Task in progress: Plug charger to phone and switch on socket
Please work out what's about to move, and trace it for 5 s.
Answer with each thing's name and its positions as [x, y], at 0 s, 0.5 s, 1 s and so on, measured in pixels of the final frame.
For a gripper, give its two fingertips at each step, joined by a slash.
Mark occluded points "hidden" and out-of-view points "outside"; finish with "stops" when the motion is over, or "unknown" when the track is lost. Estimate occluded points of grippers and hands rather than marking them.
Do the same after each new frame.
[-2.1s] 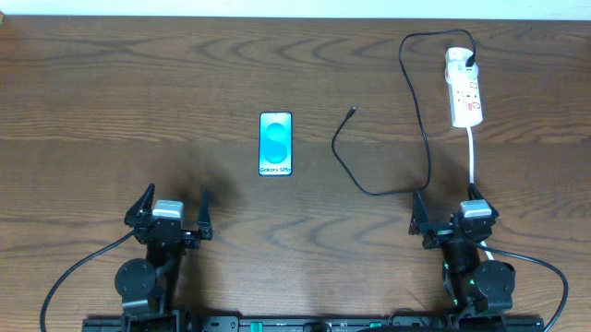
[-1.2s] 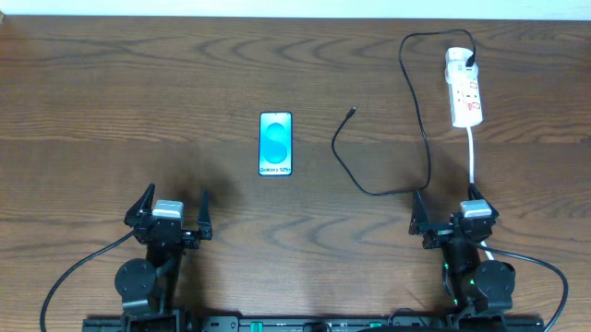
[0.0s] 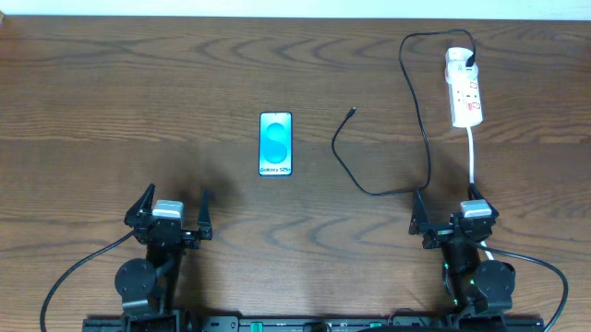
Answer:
robot's left gripper: [155, 185]/[205, 192] [155, 185]/[205, 192] [155, 185]/[205, 192] [158, 188]/[206, 192] [161, 189]/[207, 191] [169, 152]/[214, 159] [165, 129]/[211, 131] [181, 99]/[229, 106] [200, 100]/[247, 103] [235, 116]/[277, 115] [243, 130]/[283, 130]
robot's right gripper: [417, 191]/[467, 186] [417, 191]/[467, 186] [417, 191]/[467, 186] [417, 191]/[467, 186] [417, 191]/[467, 186] [418, 189]/[469, 183] [429, 182]/[485, 176] [437, 142]/[495, 139] [426, 133]/[482, 129] [423, 142]/[477, 139] [421, 144]/[474, 143]

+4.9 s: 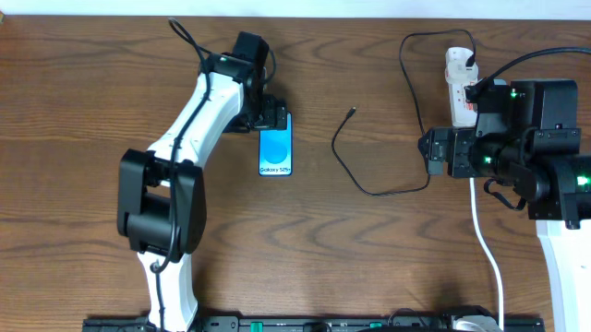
robot's left gripper: [241, 127]/[282, 126] [256, 130]/[295, 133] [255, 133]/[294, 136] [258, 137]/[296, 141] [259, 139]/[297, 144] [257, 139]/[295, 143] [256, 140]/[295, 141] [260, 140]/[288, 141] [259, 140]/[288, 141] [261, 135]/[290, 136] [252, 137]/[280, 127]

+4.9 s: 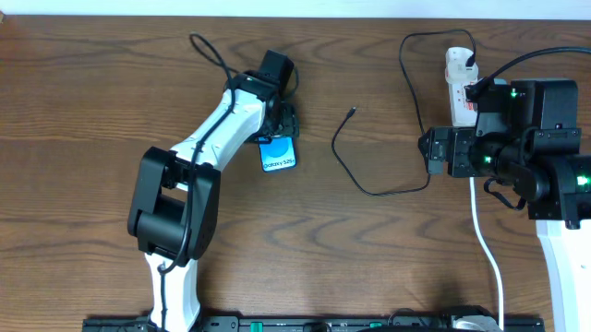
blue-screen smartphone: [274, 138] [248, 127] [233, 144] [230, 145] [229, 147] [229, 147] [229, 147] [229, 147] [229, 149] [237, 149] [268, 144]
black charger cable: [426, 143] [426, 143] [426, 143] [426, 143] [426, 143] [426, 143] [429, 143] [432, 142] [437, 141] [441, 140] [442, 140]
robot's left gripper: [258, 135]/[287, 130] [231, 137]/[249, 109] [211, 154]/[230, 126] [208, 154]/[228, 127] [207, 155]/[228, 129] [207, 155]/[228, 129] [207, 156]/[228, 130] [207, 156]/[228, 130] [206, 156]/[228, 130] [214, 157]/[236, 132] [265, 160]/[279, 127]
robot's right gripper: [421, 143]/[475, 142] [417, 132]/[466, 136] [363, 113]/[389, 120] [340, 99]/[357, 104] [339, 114]/[353, 118] [339, 115]/[352, 119] [346, 121]/[348, 122] [337, 128]/[337, 128] [332, 128]/[332, 128] [334, 133]/[334, 133] [335, 132]/[335, 132]

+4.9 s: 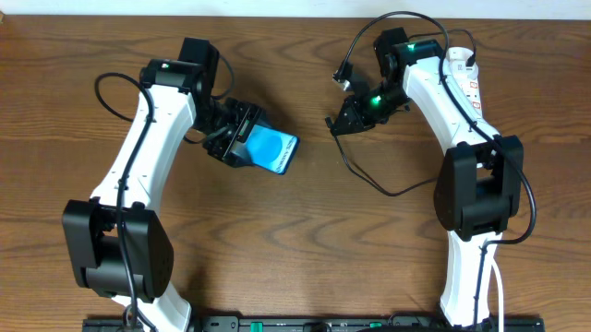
blue-screen smartphone: [263, 146] [289, 135] [270, 136] [251, 136] [233, 137] [229, 137] [230, 136] [238, 125] stops
black charger cable: [442, 140] [442, 140] [448, 139] [454, 138] [460, 136] stops
robot's left gripper: [255, 161]/[271, 130] [282, 154]/[293, 118] [256, 161]/[268, 128] [222, 158]/[234, 127] [217, 153]/[226, 121] [215, 153]/[219, 121] [215, 153]/[218, 120] [226, 144]/[225, 111] stops
robot's right gripper: [335, 132]/[335, 132] [335, 132]/[335, 132] [361, 131]/[373, 132] [337, 126]/[361, 130] [287, 115]/[303, 118] [259, 114]/[273, 117] [241, 120]/[255, 123] [244, 118]/[253, 122] [245, 116]/[249, 117] [240, 119]/[240, 119] [240, 118]/[240, 118]

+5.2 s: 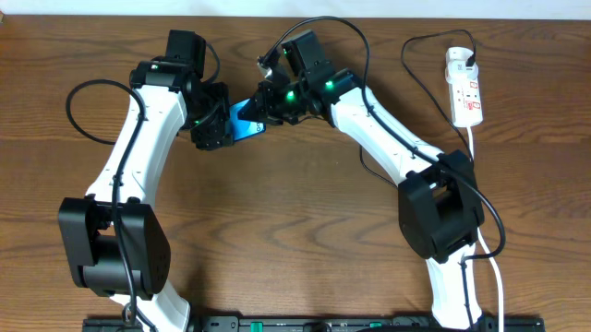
blue-screen smartphone: [237, 122] [257, 104] [281, 84] [301, 85] [318, 91] [334, 98] [327, 50] [302, 38] [294, 36] [290, 35] [286, 33]
robot's left gripper: [232, 141]/[230, 109] [241, 137]/[239, 101] [241, 114]/[254, 72] [250, 108]/[273, 76] [259, 102]/[281, 71] [261, 101]/[282, 70] [268, 75]/[285, 45] [271, 47]/[282, 13] [275, 40]/[283, 9] [286, 34]/[291, 18] [284, 30]/[288, 20]
robot's right gripper: [244, 115]/[244, 115] [270, 94]/[271, 94] [294, 78]/[294, 78] [342, 73]/[342, 73] [362, 77]/[362, 77] [346, 93]/[346, 93] [343, 56]/[343, 56] [315, 43]/[315, 43] [309, 40]/[309, 40] [300, 43]/[300, 43] [300, 42]/[300, 43]

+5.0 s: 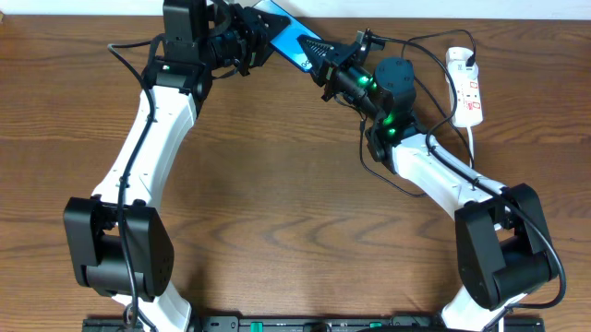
blue-screen smartphone: [286, 33] [284, 33] [274, 41] [269, 55] [272, 69] [272, 73] stops
robot's left gripper: [284, 30]/[288, 20] [284, 26]/[284, 25] [271, 27]/[272, 25] [265, 48]/[265, 47] [271, 65]/[271, 64] stops
robot's right gripper: [300, 42]/[300, 43] [300, 43]/[300, 43] [303, 31]/[303, 62] [322, 97]/[350, 117] [348, 106]/[371, 106] [350, 126]/[367, 125] [356, 126]/[371, 127] [354, 127]/[367, 128] [358, 129]/[365, 130] [349, 137]/[349, 137] [343, 128]/[343, 128]

